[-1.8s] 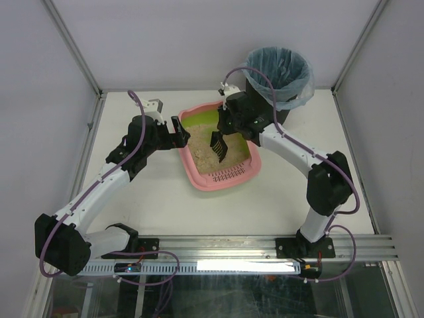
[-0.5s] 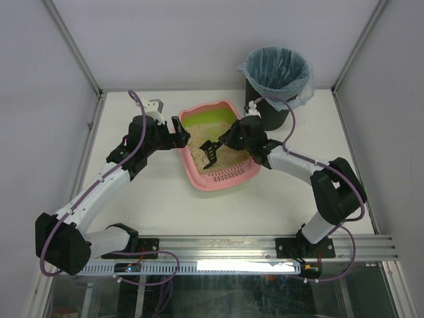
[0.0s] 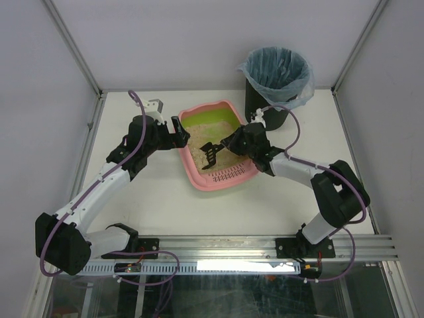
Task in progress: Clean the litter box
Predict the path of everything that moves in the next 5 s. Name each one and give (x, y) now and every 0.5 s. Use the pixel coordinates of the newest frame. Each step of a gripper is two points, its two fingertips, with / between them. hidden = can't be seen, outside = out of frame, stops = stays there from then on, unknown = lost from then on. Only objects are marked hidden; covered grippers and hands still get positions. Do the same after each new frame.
black slotted litter scoop: (214, 152) (216, 153) (220, 151) (228, 145) (232, 141) (233, 139) (233, 137) (236, 135) stops
beige litter clump: (200, 157) (201, 157) (204, 154) (212, 147) (218, 141) (221, 139) (221, 137) (226, 137) stops
robot's left gripper: (167, 136)/(189, 134) (167, 136)/(188, 134) (164, 133)/(186, 131) (163, 133)/(185, 131) stops
robot's right gripper: (222, 142)/(223, 143) (226, 145)/(227, 145) (235, 141)/(235, 142) (250, 140)/(250, 141) (253, 136)/(253, 137) (254, 135)/(254, 136) (252, 132)/(253, 133) (256, 131)/(256, 132) stops

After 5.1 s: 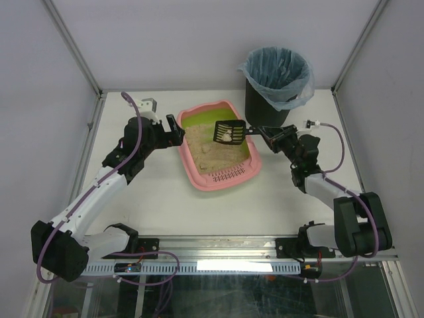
black slotted litter scoop: (237, 132) (232, 134) (232, 133) (232, 129) (232, 119) (253, 78) (278, 60) (286, 60) (290, 57) (301, 33) (236, 94)
beige litter clump: (227, 137) (219, 139) (222, 138) (220, 134) (223, 124) (243, 81) (269, 64) (271, 69) hidden hidden hidden
robot's right gripper: (258, 128)/(258, 129) (254, 128)/(255, 129) (255, 127)/(255, 128) (252, 124)/(252, 125) (252, 115)/(253, 116) (276, 76)/(276, 77) (307, 60)/(307, 61) (303, 54)/(304, 54) (300, 52)/(302, 51) (324, 27)/(325, 27) (247, 86)/(249, 86)

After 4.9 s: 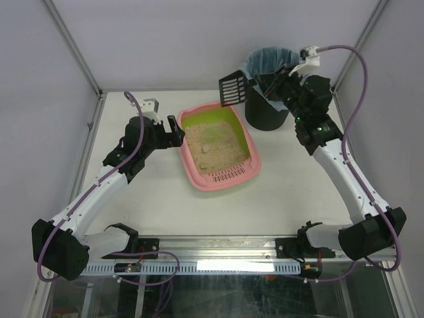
black slotted litter scoop: (239, 87) (224, 122) (225, 128) (225, 133) (219, 135) (213, 142) (217, 146) (231, 140) (234, 134) (232, 132) (231, 129)
beige litter clump: (205, 148) (205, 148) (205, 148) (205, 148) (203, 148) (200, 150) (205, 149) (218, 139) (222, 131) (222, 128) (222, 125)
robot's right gripper: (258, 75)/(259, 75) (226, 106)/(227, 105) (223, 113)/(224, 112) (222, 119)/(223, 118) (222, 121)/(224, 121) (217, 130)/(218, 131) (229, 137)/(230, 138) (250, 132)/(250, 133) (257, 129)/(257, 130) (257, 125)/(257, 126) (255, 122)/(255, 123)

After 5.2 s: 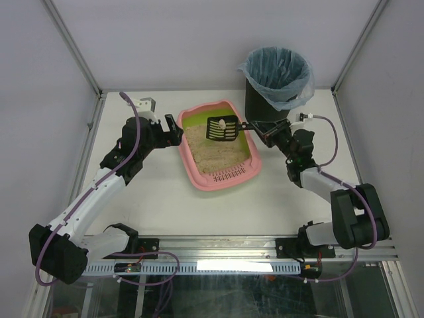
black slotted litter scoop: (230, 128) (228, 127) (225, 126) (224, 126) (227, 125) (231, 124) (232, 121) (251, 79) (280, 61) (290, 62) (290, 55)
beige litter clump: (222, 124) (219, 123) (216, 122) (215, 122) (219, 121) (224, 120) (223, 121) (242, 76) (269, 62) (275, 71) hidden
robot's left gripper: (159, 132)/(182, 130) (158, 130)/(181, 127) (155, 123)/(178, 120) (154, 123)/(177, 119) (151, 128)/(174, 123) (151, 130)/(175, 126) (150, 130)/(174, 126) (149, 130)/(173, 126) (148, 133)/(172, 129) (149, 135)/(172, 131) (150, 136)/(173, 132)
robot's right gripper: (253, 122)/(253, 123) (247, 124)/(247, 125) (245, 121)/(245, 122) (246, 122)/(246, 123) (249, 119)/(249, 120) (251, 120)/(251, 120) (254, 118)/(254, 119) (279, 78)/(279, 79) (310, 57)/(310, 58) (304, 56)/(306, 56) (297, 52)/(299, 51)

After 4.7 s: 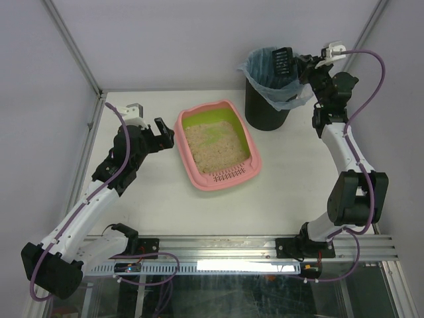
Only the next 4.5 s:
black slotted litter scoop: (288, 62) (291, 50) (292, 48) (292, 54) (262, 92) (231, 131) (225, 145) (228, 151) (227, 154) (227, 156)
robot's left gripper: (149, 135)/(172, 131) (151, 137)/(174, 133) (152, 137)/(175, 133) (152, 137)/(175, 133) (153, 137)/(176, 133) (154, 139)/(176, 134) (155, 140)/(177, 135) (156, 140)/(178, 136) (156, 142)/(178, 137) (149, 139)/(171, 134)
robot's right gripper: (299, 56)/(300, 56) (298, 46)/(300, 45) (299, 45)/(300, 44) (303, 50)/(305, 49) (276, 87)/(277, 87) (249, 124)/(250, 124) (240, 136)/(241, 137) (240, 141)/(242, 142) (246, 141)/(254, 144) (266, 139)/(288, 143)

